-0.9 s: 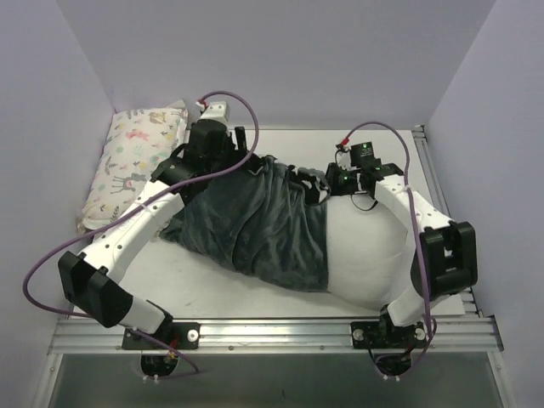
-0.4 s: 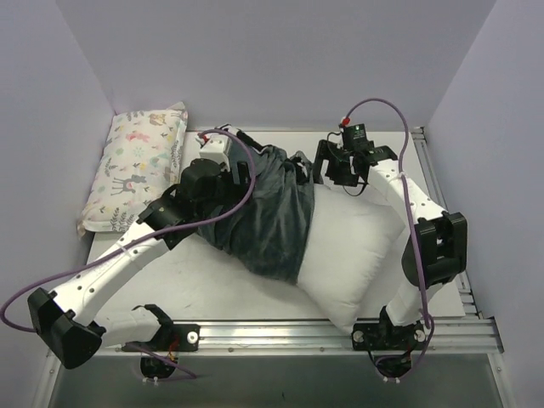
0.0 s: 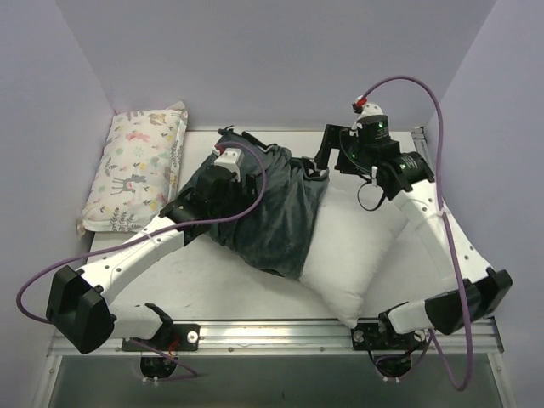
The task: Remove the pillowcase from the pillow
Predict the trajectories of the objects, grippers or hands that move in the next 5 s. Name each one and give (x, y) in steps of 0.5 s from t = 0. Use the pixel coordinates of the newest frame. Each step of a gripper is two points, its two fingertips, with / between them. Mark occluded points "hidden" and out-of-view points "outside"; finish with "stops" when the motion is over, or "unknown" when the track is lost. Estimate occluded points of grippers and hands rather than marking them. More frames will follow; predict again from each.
white pillow: (313, 231) (313, 231) (311, 219) (310, 216) (310, 216) (310, 216) (312, 216) (312, 222) (316, 219) (288, 234) (280, 238)
dark grey pillowcase: (258, 207) (258, 204) (240, 200) (232, 201) (230, 202) (233, 202) (232, 199) (231, 197) (235, 194) (229, 185) (228, 184)
robot's left gripper: (235, 195)/(259, 198) (241, 190)/(241, 190) (229, 176)/(229, 176) (192, 178)/(192, 178) (206, 188)/(206, 188) (207, 182)/(209, 182) (211, 191)/(238, 189) (226, 219)/(230, 218) (179, 185)/(179, 185) (167, 177)/(167, 177) (177, 181)/(177, 181)
robot's right gripper: (315, 159)/(345, 162) (318, 237)/(348, 232) (335, 218)/(336, 218) (359, 202)/(360, 202) (298, 219)/(328, 201) (296, 222)/(298, 221) (293, 208)/(294, 208) (294, 208)/(295, 208) (320, 185)/(321, 185) (353, 173)/(353, 173) (251, 246)/(275, 218)

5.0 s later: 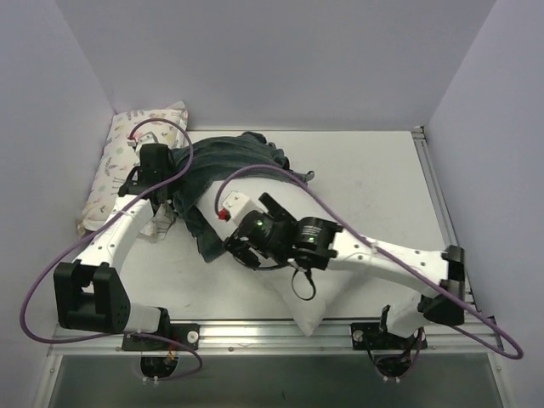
white pillow: (280, 238) (286, 232) (299, 230) (311, 227) (333, 218) (347, 190) (363, 187) (348, 210) (323, 209) (316, 207) (316, 207)
dark grey pillowcase: (228, 184) (235, 184) (238, 194) (241, 200) (237, 209) (243, 208) (245, 209) (244, 208) (240, 205) stops
robot's left gripper: (178, 181)/(178, 181) (181, 179)/(181, 179) (191, 164)/(191, 164) (197, 166)/(197, 166) (186, 171)/(186, 171) (187, 184)/(187, 184) (183, 188)/(183, 188) (195, 183)/(197, 182) (198, 179)/(220, 173) (216, 194)/(239, 196) (214, 208)/(238, 213)
robot's right gripper: (248, 248)/(271, 220) (274, 226)/(275, 226) (310, 216)/(311, 216) (328, 209)/(329, 208) (354, 188)/(355, 188) (365, 150)/(366, 150) (389, 140)/(390, 140) (329, 199)/(330, 199) (283, 176)/(305, 175) (315, 194)/(343, 192) (334, 222)/(364, 221)

